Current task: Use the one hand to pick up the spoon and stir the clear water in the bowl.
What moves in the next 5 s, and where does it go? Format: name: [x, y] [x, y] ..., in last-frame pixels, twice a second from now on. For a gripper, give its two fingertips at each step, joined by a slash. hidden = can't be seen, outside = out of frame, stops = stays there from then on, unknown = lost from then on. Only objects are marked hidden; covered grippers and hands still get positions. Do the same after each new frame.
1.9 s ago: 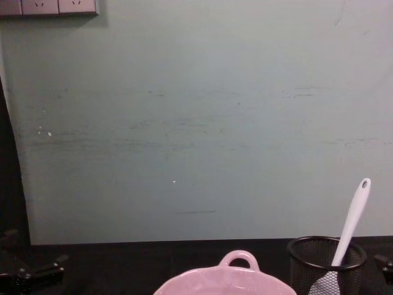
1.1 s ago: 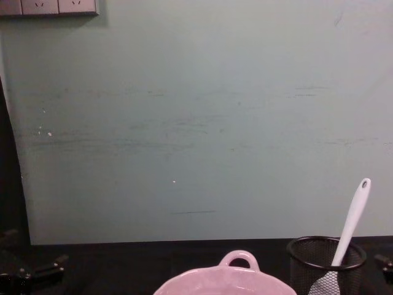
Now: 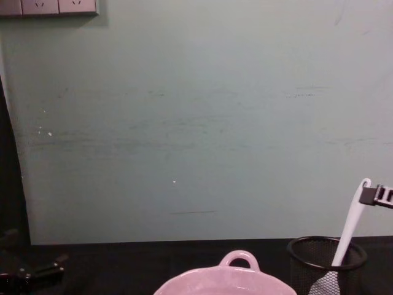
white silicone spatula: [341, 252] [341, 252] [341, 252] [341, 252] [344, 239] [330, 193] [285, 147] [239, 239] [209, 278] [219, 277] [228, 277]
robot's right gripper: [365, 196]/outside [336, 194]/[369, 214] [336, 194]/[366, 213] [344, 199]/[360, 209] [353, 203]/[358, 205] [352, 120]/[356, 120] [280, 83]/[283, 82] [243, 185]/[247, 183] [197, 214]/[202, 211] [221, 186]/[226, 183] [250, 203]/[254, 200]

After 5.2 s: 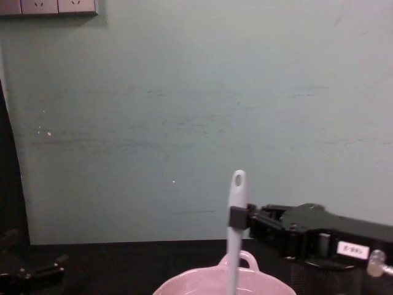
white silicone spatula: [232, 277] [241, 264] [250, 252] [233, 270] [199, 251] [247, 243] [230, 275] [212, 250] [240, 245] [219, 263] [215, 262]
robot's right gripper: [232, 215]/[236, 212] [199, 197]/[204, 194] [245, 183]/[250, 181] [232, 210]/[237, 207] [199, 197]/[205, 195] [244, 192]/[249, 189] [226, 213]/[231, 210] [194, 196]/[199, 193] [242, 185]/[247, 182] [220, 216]/[225, 213] [190, 198]/[195, 196]

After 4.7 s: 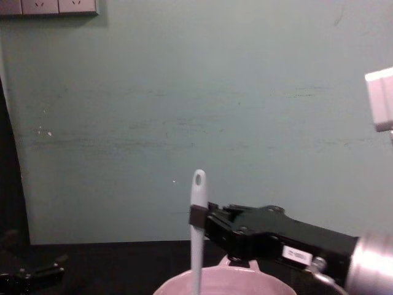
white silicone spatula: [196, 270] [227, 257] [248, 256] [205, 264] [229, 252] [252, 240] [216, 256] [222, 241] [240, 246] [212, 251] [222, 236]
robot's right gripper: [196, 214]/[201, 211] [210, 187]/[215, 185] [245, 202]/[250, 199] [190, 200]/[195, 198] [202, 188]/[208, 185] [246, 188]/[251, 185] [206, 203]/[211, 202] [212, 190]/[217, 188] [252, 186]/[257, 184] [198, 201]/[203, 199] [215, 184]/[220, 182]

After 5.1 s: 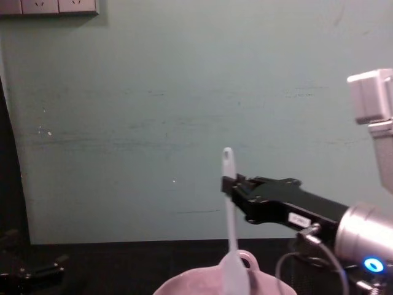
white silicone spatula: [232, 231] [239, 253] [192, 247] [230, 235] [229, 243] [235, 204] [287, 147] [327, 169] [346, 200] [338, 232] [336, 243]
robot's right gripper: [224, 182]/[230, 180] [236, 196]/[241, 194] [189, 194]/[194, 192] [231, 185]/[236, 182] [219, 192]/[225, 190] [234, 143]/[239, 143] [309, 70]/[313, 72] [365, 93]/[369, 96] [358, 143]/[362, 145] [348, 178]/[352, 180] [346, 188]/[350, 191]

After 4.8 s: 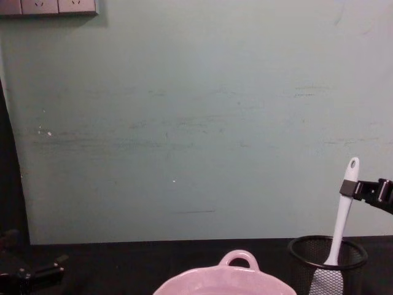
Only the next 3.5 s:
robot's right gripper: [346, 187]/[350, 189] [344, 187]/[350, 190] [335, 182]/[355, 194] [334, 192]/[370, 190] [364, 207]/outside outside outside outside

